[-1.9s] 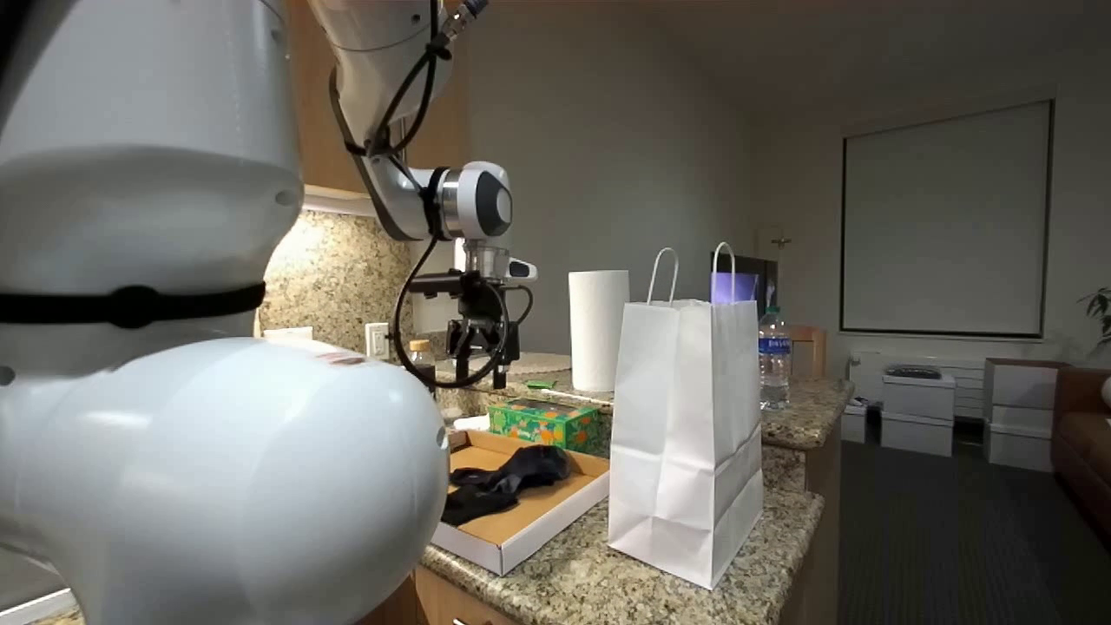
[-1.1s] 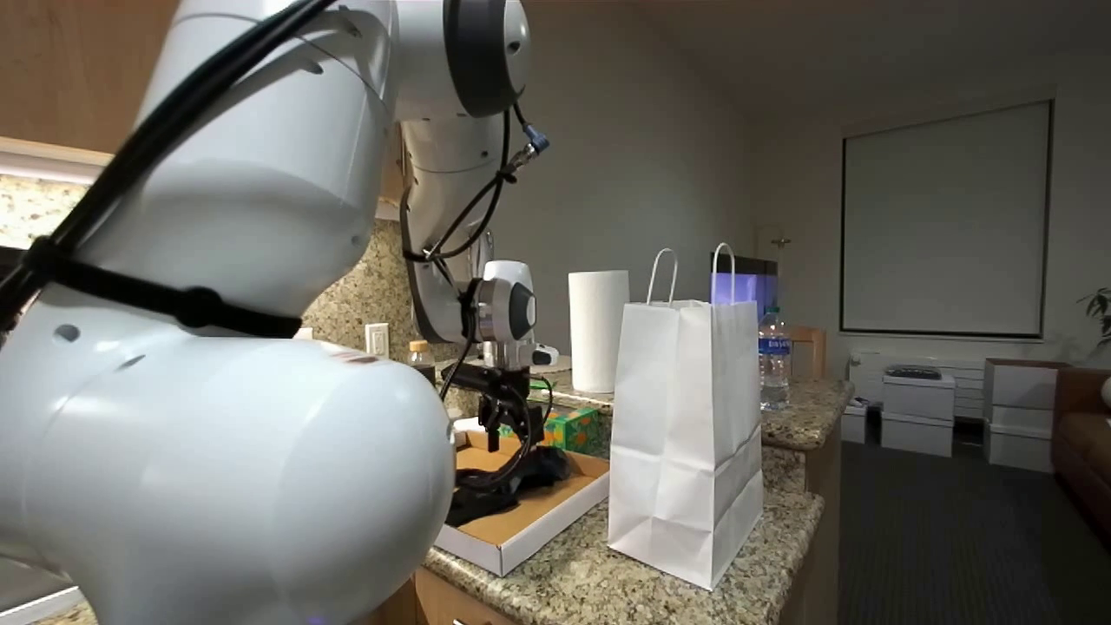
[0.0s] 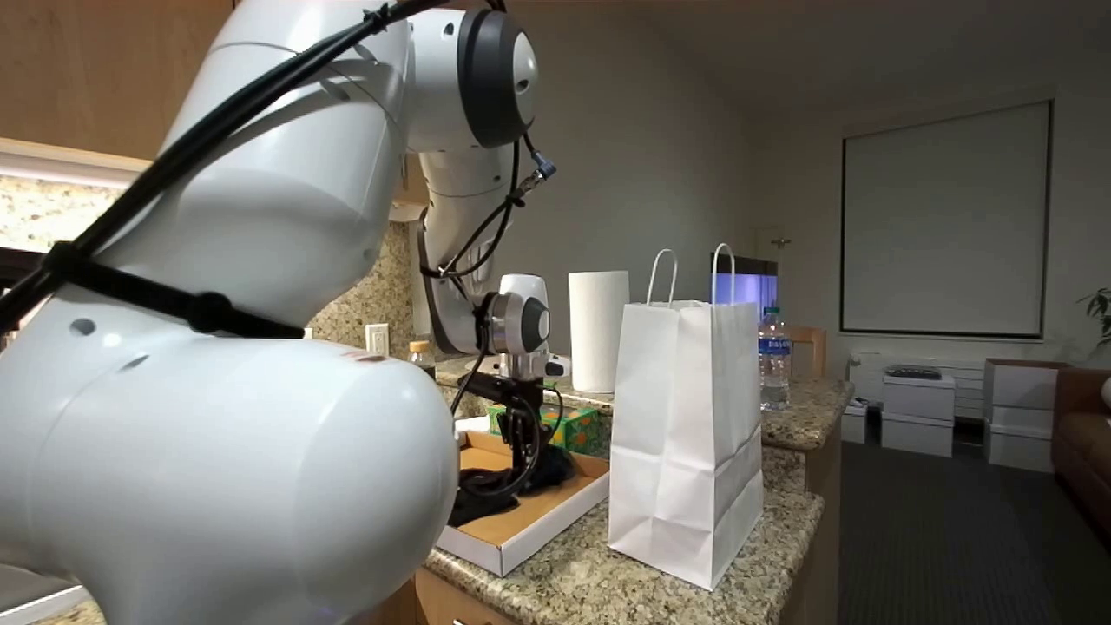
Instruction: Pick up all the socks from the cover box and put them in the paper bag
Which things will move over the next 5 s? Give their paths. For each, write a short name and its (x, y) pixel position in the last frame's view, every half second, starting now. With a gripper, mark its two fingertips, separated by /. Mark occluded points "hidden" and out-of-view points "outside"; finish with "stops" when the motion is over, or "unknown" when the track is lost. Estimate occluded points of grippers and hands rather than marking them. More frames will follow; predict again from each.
black sock: (530, 467) (534, 465) (529, 435) (532, 345) (570, 232) (652, 212) (678, 250) hidden hidden hidden hidden
gripper: (528, 473)/(519, 469) (523, 471)/(521, 470) (516, 434)/(514, 432) (516, 338)/(513, 338) (549, 222)/(547, 222) (635, 205)/(632, 204) (668, 246)/(665, 245) (654, 260)/(652, 259) (661, 267)/(652, 261) (650, 256)/(629, 243) (526, 286)/(497, 275)

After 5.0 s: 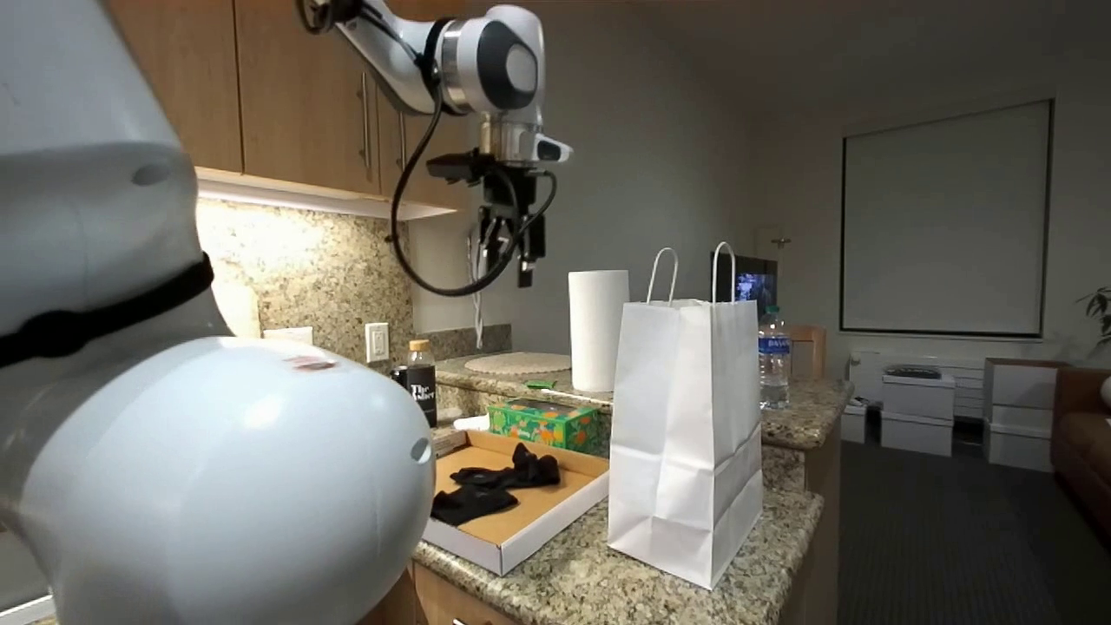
black sock: (464, 505) (464, 505) (464, 505) (464, 505) (463, 504) (462, 499) (474, 457) (490, 408) (549, 275) (617, 160) (700, 173)
gripper: (526, 286)/(497, 275) (475, 396)/(442, 382) (483, 464)/(452, 444) (483, 497)/(457, 476) (488, 513)/(466, 494) (479, 504)/(469, 495) (484, 487)/(482, 484) (508, 388)/(505, 386) (562, 256)/(559, 255) (632, 130)/(629, 128) (730, 117)/(728, 115)

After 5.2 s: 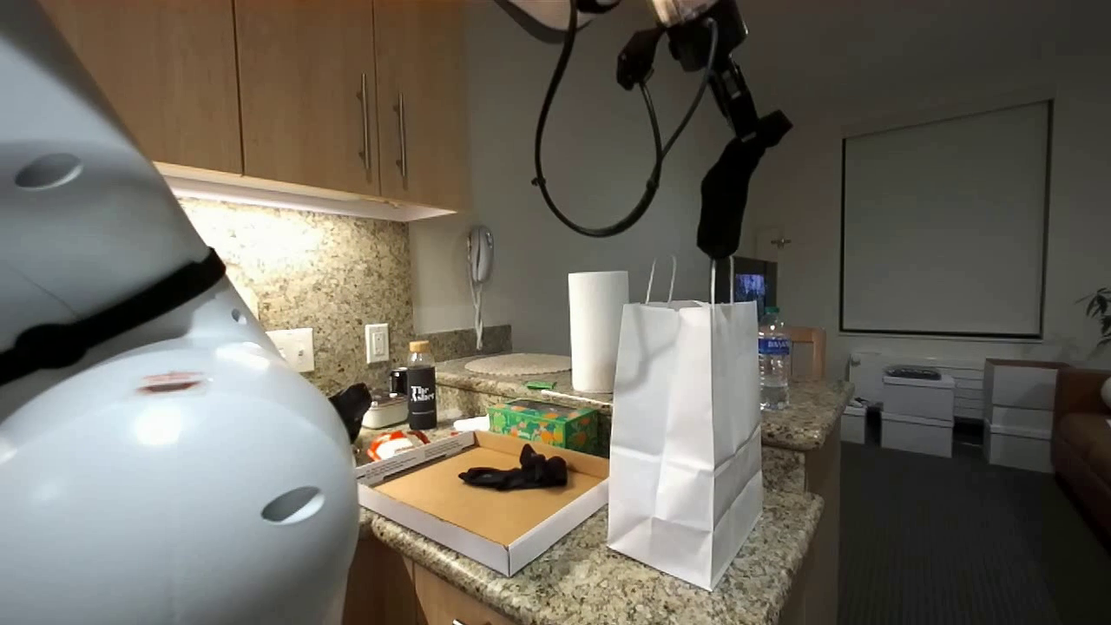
black sock: (734, 182) (726, 224) (722, 245) hidden hidden hidden hidden hidden hidden hidden hidden
gripper: (754, 153)/(753, 151) (743, 195)/(742, 193) (737, 218)/(736, 216) (731, 234)/(726, 225) (664, 223)/(655, 205) (574, 265)/(560, 248) (501, 367)/(482, 352) (501, 457)/(474, 446) (516, 465)/(491, 452) (532, 472)/(507, 458) (543, 489)/(522, 475)

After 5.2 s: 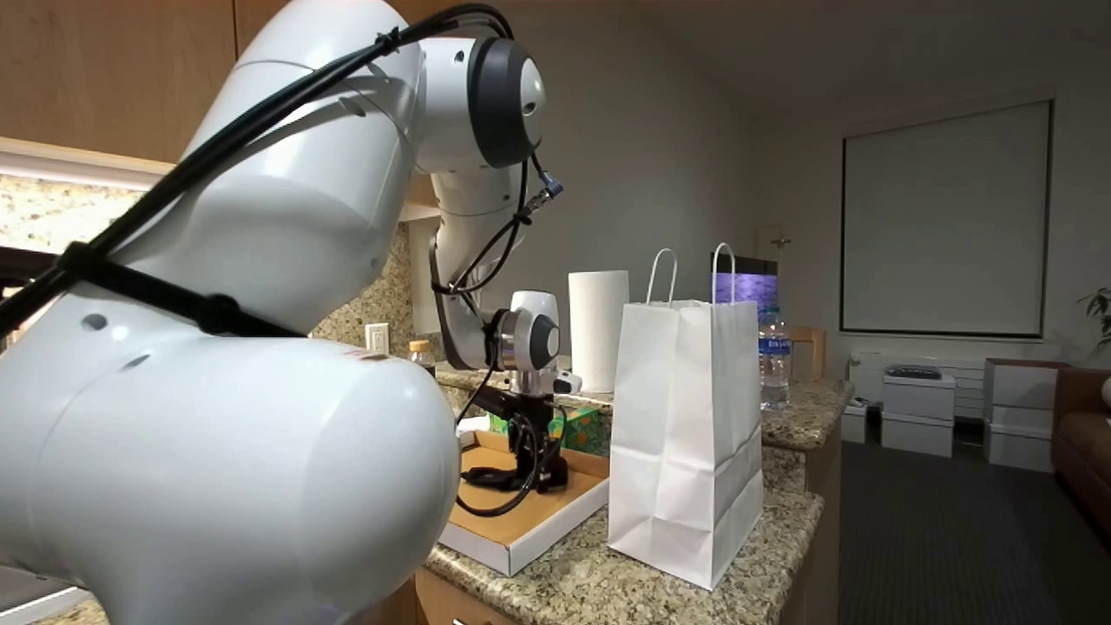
black sock: (519, 474) (522, 473) (524, 465) (526, 411) (528, 358) (554, 248) (632, 182) (673, 187) (694, 213) (704, 249) (712, 280)
gripper: (542, 491)/(524, 479) (538, 485)/(532, 480) (532, 479)/(530, 477) (521, 430)/(519, 428) (522, 348)/(519, 347) (553, 233)/(551, 232) (631, 154)/(628, 154) (686, 169)/(684, 168) (686, 199)/(683, 198) (681, 224)/(680, 224) (683, 234)/(673, 232)

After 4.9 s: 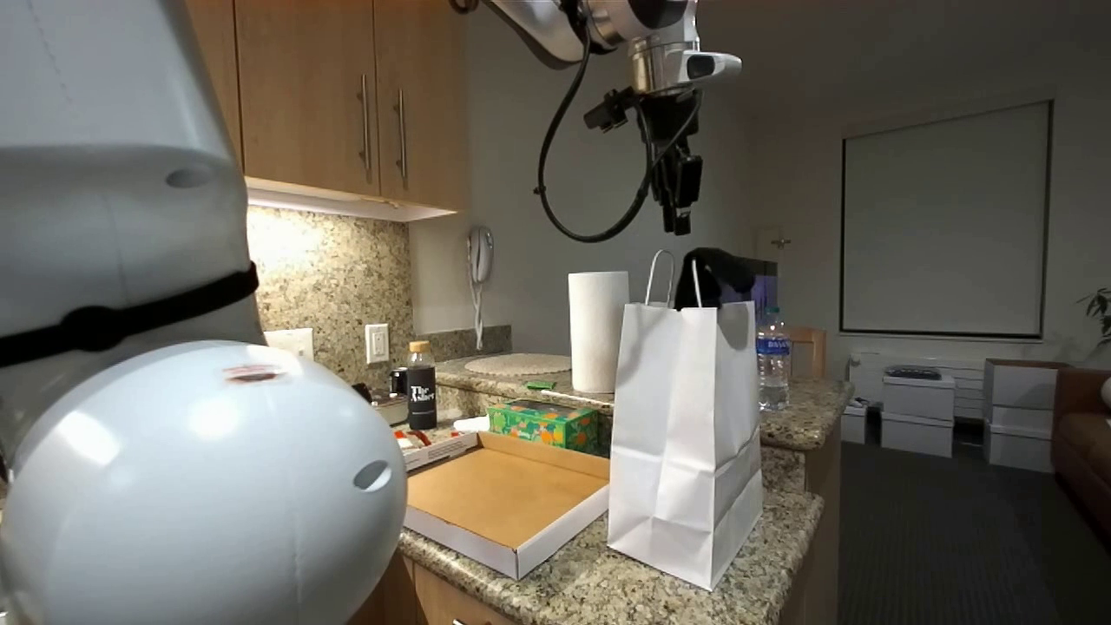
gripper: (683, 234)/(674, 231) (686, 233)/(666, 229) (691, 239)/(670, 235) (705, 260)/(685, 255) (693, 276)/(675, 269) (697, 277)/(686, 265) (707, 276)/(700, 262) (711, 294)/(706, 281) (703, 294)/(701, 289) (698, 283)/(697, 282) (693, 231)/(693, 229)

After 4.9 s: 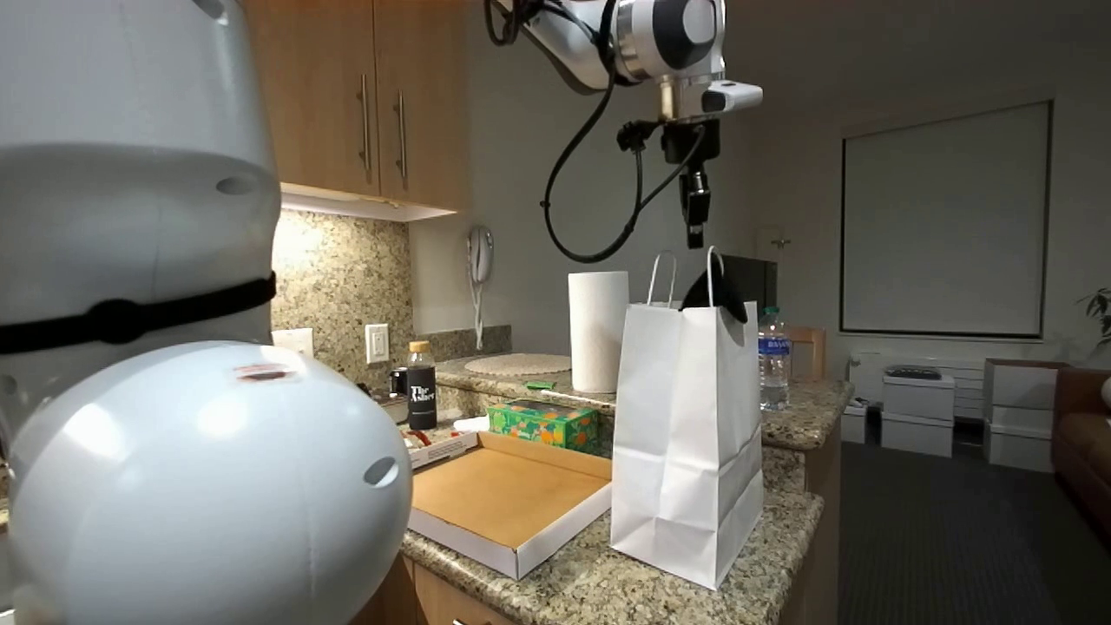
gripper: (697, 247)/(696, 246) (682, 214)/(681, 213) (691, 244)/(688, 238) (709, 264)/(703, 254) (709, 290)/(704, 280) (705, 311)/(700, 304) (708, 312)/(706, 310) (708, 305)/(708, 305) (713, 289)/(711, 288) stops

